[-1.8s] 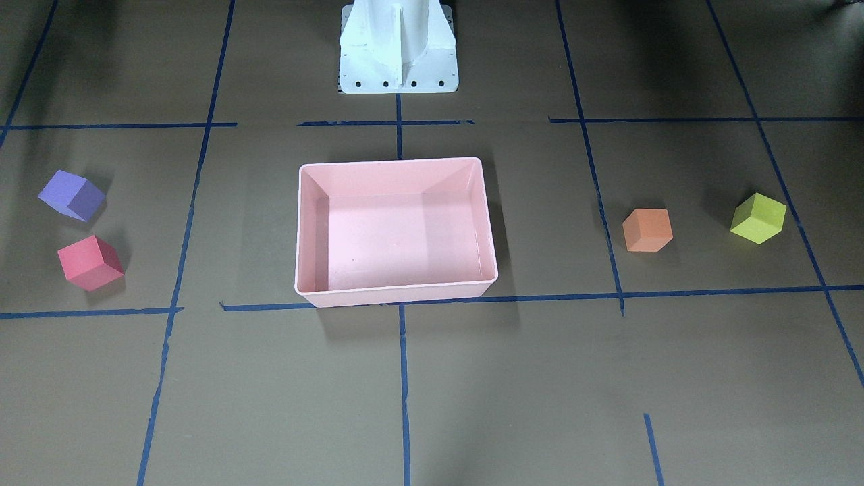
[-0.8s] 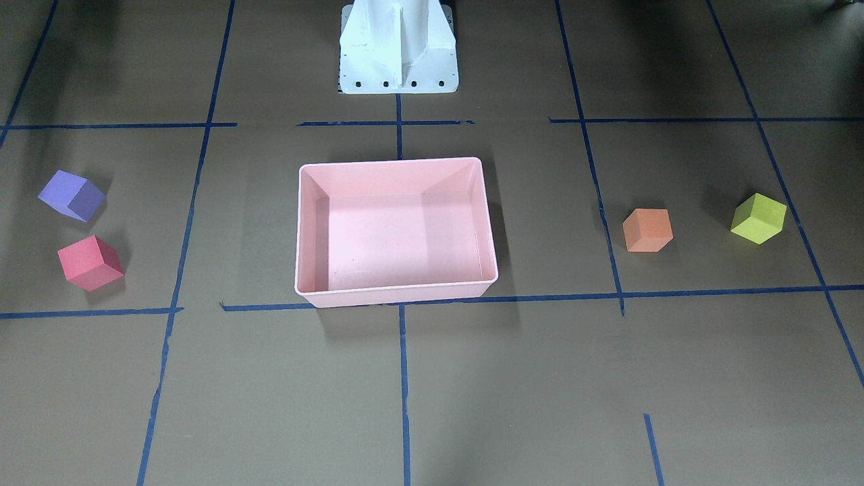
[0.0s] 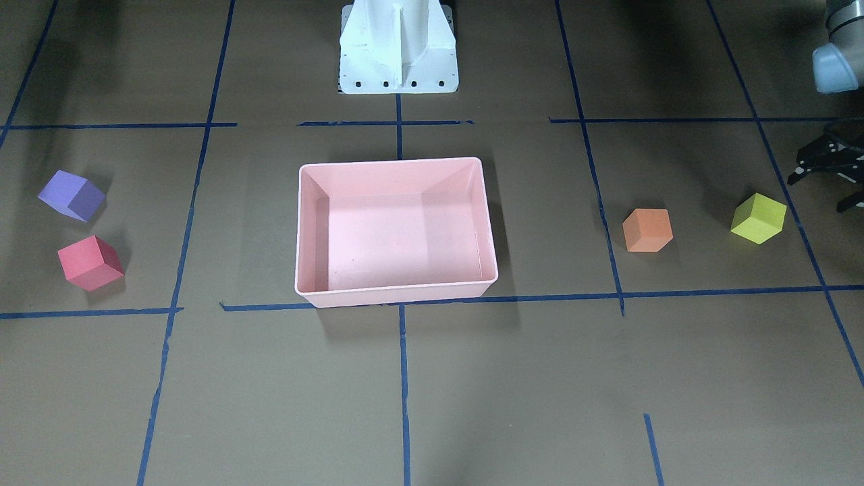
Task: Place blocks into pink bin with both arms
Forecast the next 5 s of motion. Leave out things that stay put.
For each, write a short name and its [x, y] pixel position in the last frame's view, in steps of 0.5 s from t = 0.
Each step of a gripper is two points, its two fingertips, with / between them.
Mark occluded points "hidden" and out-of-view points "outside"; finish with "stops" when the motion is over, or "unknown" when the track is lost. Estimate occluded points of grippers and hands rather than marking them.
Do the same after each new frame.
yellow block: [759, 217] [759, 217] [759, 217] [758, 218] [744, 231] [675, 227] [583, 215] [492, 205] [437, 228] [423, 234] [423, 234]
robot's left gripper: [839, 207]/[793, 183] [809, 227]/[763, 205] [793, 226]/[749, 206] [775, 225]/[734, 207] [755, 235]/[730, 224] [745, 248]/[714, 235] [640, 233]/[607, 224] [500, 203]/[468, 198] [486, 190]/[434, 182] stops
robot's right gripper: outside outside outside outside outside outside outside outside outside [31, 220]/outside [91, 239]/[36, 263]

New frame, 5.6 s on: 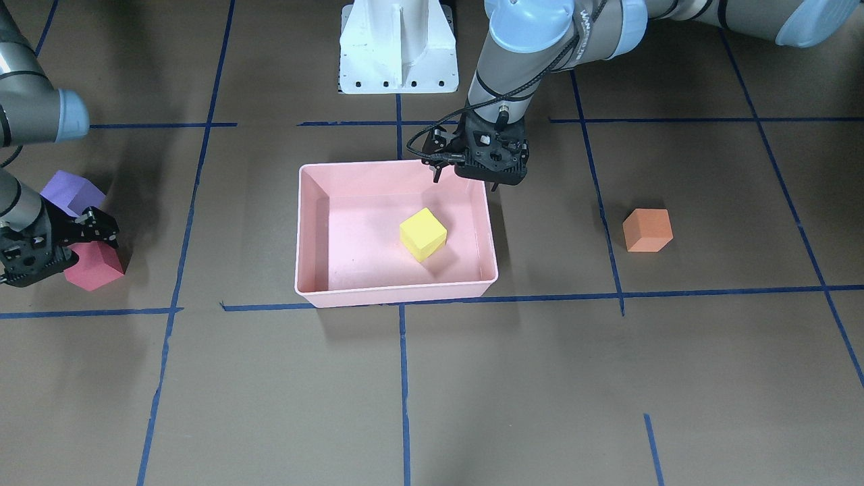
pink-red block: [90, 263] [109, 270] [136, 271] [187, 265] [272, 256] [357, 246] [382, 243] stops
orange block: [648, 229] [648, 229] [648, 229] [648, 229] [648, 229] [648, 229] [648, 229] [648, 229] [643, 229] [629, 228] [575, 224]
robot's left gripper: [489, 190]/[437, 182] [496, 192]/[444, 183] [555, 209]/[505, 192] [644, 222]/[595, 197] [709, 223]/[657, 199] [716, 217]/[665, 199] [694, 217]/[646, 212] [683, 231]/[637, 228] [670, 234]/[627, 231] [646, 234]/[618, 231] [601, 221]/[571, 220]
robot's right gripper: [115, 245]/[65, 267] [127, 259]/[93, 275] [160, 266]/[125, 279] [236, 234]/[199, 242] [345, 201]/[308, 203] [388, 189]/[333, 188] [359, 201]/[302, 202] [341, 207]/[283, 209] [330, 204]/[272, 206] [314, 207]/[255, 211] [229, 219]/[167, 231]

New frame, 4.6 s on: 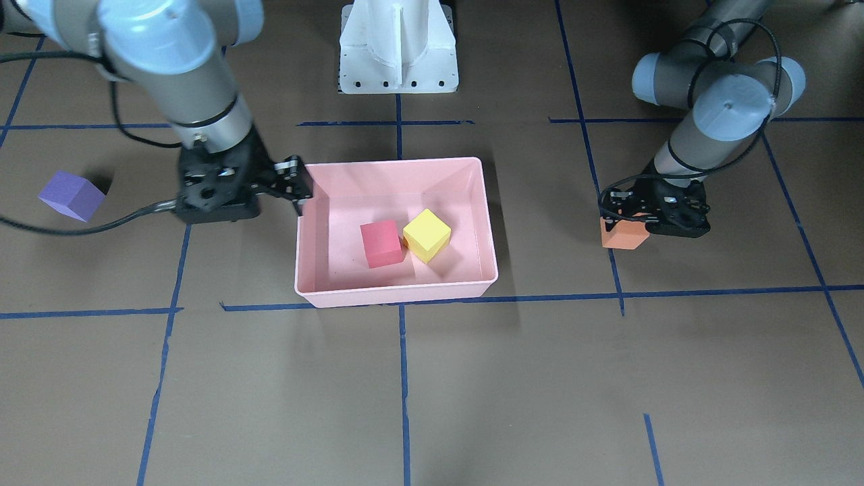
orange block: [625, 228] [558, 223] [491, 218] [468, 229] [465, 249] [463, 267] stops
purple block: [72, 196] [72, 196] [72, 196] [72, 196] [72, 196] [72, 196] [72, 196] [72, 196] [77, 195] [84, 195] [113, 192]
robot's left gripper: [638, 232]/[609, 230] [586, 215]/[555, 214] [505, 211]/[472, 213] [482, 211]/[429, 215] [482, 208]/[426, 211] [481, 208]/[426, 211] [481, 206]/[425, 209] [485, 204]/[430, 206] [486, 204]/[431, 206] [490, 204]/[434, 206] [544, 204]/[490, 196]
robot's right gripper: [299, 211]/[239, 217] [200, 219]/[137, 233] [125, 211]/[65, 229] [93, 195]/[37, 215] [73, 183]/[20, 212] [76, 171]/[31, 203] [68, 160]/[29, 194] [72, 166]/[34, 201] [80, 175]/[46, 208] [87, 182]/[62, 204] [120, 181]/[91, 200]

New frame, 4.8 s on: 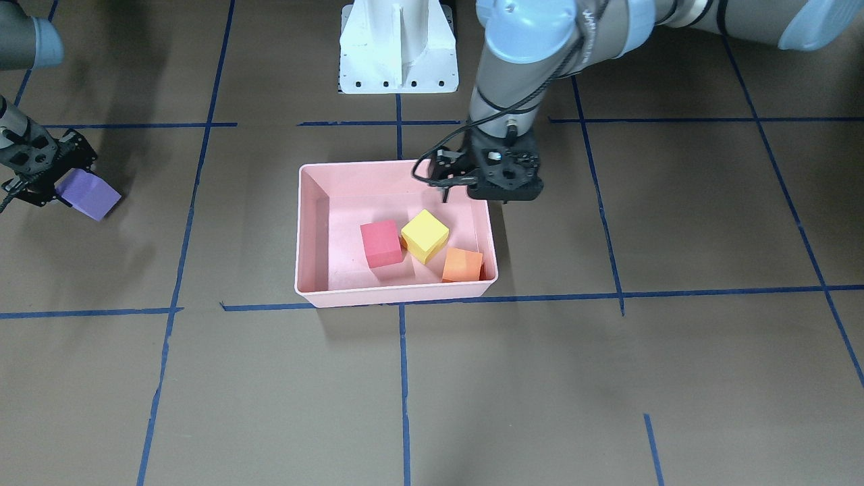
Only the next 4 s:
purple block: [88, 194] [150, 189] [212, 183] [271, 188] [328, 197] [383, 207] stops
robot's left gripper: [513, 201]/[458, 198] [602, 217]/[547, 205] [735, 237]/[674, 219] [763, 237]/[704, 218] [763, 237]/[704, 218] [813, 238]/[752, 219] outside outside outside
robot's right gripper: [103, 180]/[76, 202] [156, 186]/[123, 200] [253, 171]/[216, 178] [338, 154]/[301, 154] [340, 154]/[284, 155] [219, 183]/[153, 193] outside outside outside

